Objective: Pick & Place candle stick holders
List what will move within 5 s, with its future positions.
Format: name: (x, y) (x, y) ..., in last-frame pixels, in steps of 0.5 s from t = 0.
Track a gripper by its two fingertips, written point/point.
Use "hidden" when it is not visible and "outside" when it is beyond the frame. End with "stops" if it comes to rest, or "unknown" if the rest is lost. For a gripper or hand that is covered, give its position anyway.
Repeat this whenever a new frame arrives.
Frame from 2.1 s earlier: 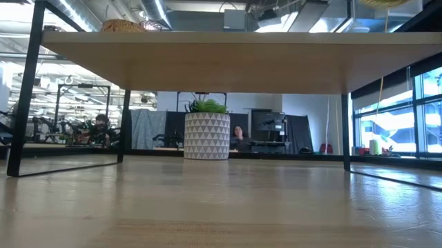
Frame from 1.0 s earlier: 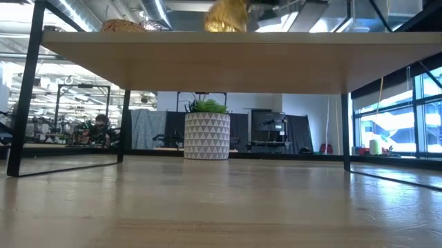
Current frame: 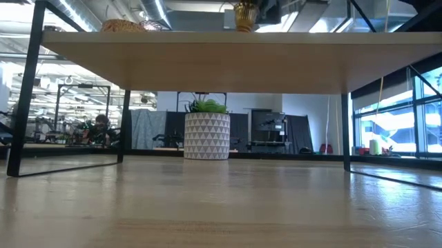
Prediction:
amber glass candlestick holder: (244, 26) (240, 27) (238, 28) (238, 28) (238, 28) (236, 28) (228, 27) (213, 27) (210, 27) stops
robot's right gripper: (246, 23)/(247, 26) (245, 21)/(247, 31) outside/(227, 7) outside (283, 50)/(283, 50) (261, 49)/(261, 49) (244, 43)/(244, 43) (230, 46)/(230, 46) (248, 11)/(248, 11) (218, 30)/(218, 30) (203, 46)/(203, 46)

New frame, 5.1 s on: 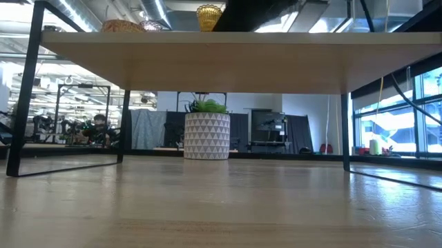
amber glass candlestick holder: (209, 27) (209, 30) (206, 37) stops
robot's right gripper: (206, 48)/(206, 48) (204, 53)/(204, 53) (203, 59)/(203, 59) (203, 61)/(203, 61) outside outside outside outside outside outside outside

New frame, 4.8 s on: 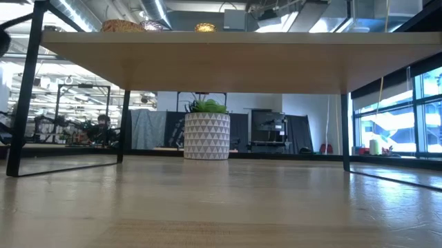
blue patterned candle holder: hidden hidden hidden hidden hidden hidden hidden (183, 0) (195, 8) (202, 23) (197, 26)
robot's left gripper: outside outside outside outside outside outside outside (194, 12)/outside (202, 29)/outside (206, 51)/(197, 27) (194, 53)/(183, 29)

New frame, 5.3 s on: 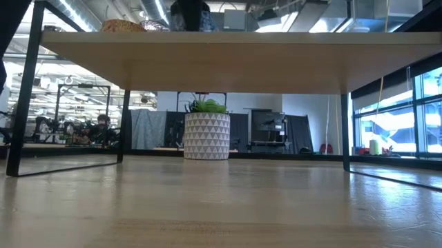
blue patterned candle holder: (194, 28) (198, 23) (192, 12) (184, 7) (198, 0) (198, 2) (185, 10) (184, 16) (187, 16) (189, 24) (190, 29)
robot's left gripper: (194, 55)/(193, 33) (200, 50)/(200, 26) (200, 44)/(185, 17) (192, 33)/(177, 8) (197, 13)/outside (187, 26)/(217, 4) (172, 35)/(200, 18) (175, 40)/(203, 22) (177, 40)/(203, 21) (178, 41)/(204, 22) (175, 37)/(199, 15)

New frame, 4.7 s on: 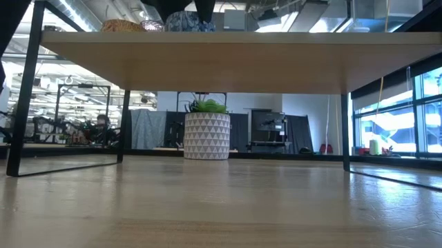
robot's left gripper: (179, 41)/(204, 22) (174, 36)/(195, 16) (174, 14)/outside outside outside outside outside outside (203, 3)/(203, 3) (200, 9)/(200, 9) (198, 14)/(198, 14)

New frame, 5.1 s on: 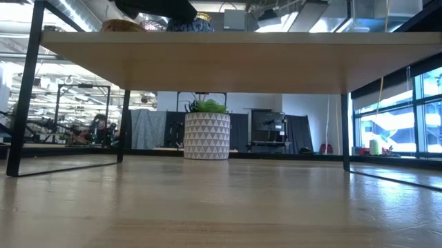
robot's left gripper: (198, 15)/(198, 15) outside outside outside outside outside outside outside outside outside outside

